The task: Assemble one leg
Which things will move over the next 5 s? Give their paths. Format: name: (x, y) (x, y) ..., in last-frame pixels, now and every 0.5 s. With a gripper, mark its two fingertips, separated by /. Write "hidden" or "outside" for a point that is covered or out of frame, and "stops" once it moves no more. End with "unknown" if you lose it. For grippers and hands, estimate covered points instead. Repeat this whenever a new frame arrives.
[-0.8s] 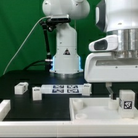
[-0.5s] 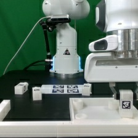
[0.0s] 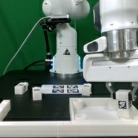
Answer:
white square tabletop: (103, 111) (104, 111) (104, 111) (104, 111) (104, 111) (104, 111) (104, 111) (103, 110) (103, 110) (102, 110) (101, 110)
gripper: (118, 99)/(129, 100) (122, 98)/(128, 100) (126, 98)/(126, 100) (127, 97)/(124, 102) (120, 96)/(132, 101) (116, 97)/outside (111, 98)/(137, 100) (118, 99)/(130, 100) (119, 98)/(128, 100) (123, 98)/(125, 101) (119, 98)/(117, 101)

